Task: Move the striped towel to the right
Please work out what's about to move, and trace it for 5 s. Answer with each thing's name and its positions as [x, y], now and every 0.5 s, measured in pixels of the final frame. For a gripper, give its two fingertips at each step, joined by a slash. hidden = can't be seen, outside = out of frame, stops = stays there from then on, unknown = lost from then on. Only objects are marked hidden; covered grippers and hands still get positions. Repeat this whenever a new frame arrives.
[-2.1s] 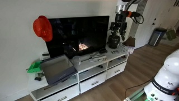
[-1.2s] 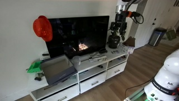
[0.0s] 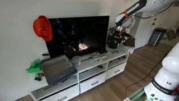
gripper: [116, 46]/[110, 44] [113, 49]/[108, 48] [113, 50]/[108, 48] [112, 52]/[107, 50] [111, 54]/[107, 51] [110, 55]/[106, 53] [108, 55]/[105, 54] [107, 56]/[104, 55] [105, 57]/[104, 56] [104, 56]/[104, 56] [105, 55]/[103, 54]

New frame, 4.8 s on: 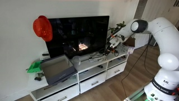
striped towel: [98, 57] [98, 57] [99, 57] [101, 54] [103, 52] [105, 51] [107, 50] [109, 49] [112, 48] [114, 47] [116, 46]
gripper: [105, 55]/[103, 55] [105, 55]/[103, 55] [104, 56]/[104, 55] [104, 49]/[104, 49] [105, 43]/[105, 43] [108, 46]/[108, 46] [108, 44]/[108, 44] [109, 41]/[109, 41] [112, 41]/[112, 41] [118, 39]/[118, 39] [118, 39]/[118, 39]

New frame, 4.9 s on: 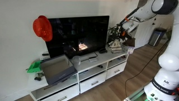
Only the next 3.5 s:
striped towel: [116, 47] [121, 45] [121, 46] [116, 47] [114, 50] stops
gripper: [118, 39]/[118, 39] [123, 39]/[123, 39] [122, 39]/[122, 39] [115, 40]/[115, 40] [112, 45]/[111, 44] [116, 46]/[112, 44] [115, 43]/[110, 41] [114, 42]/[109, 42]

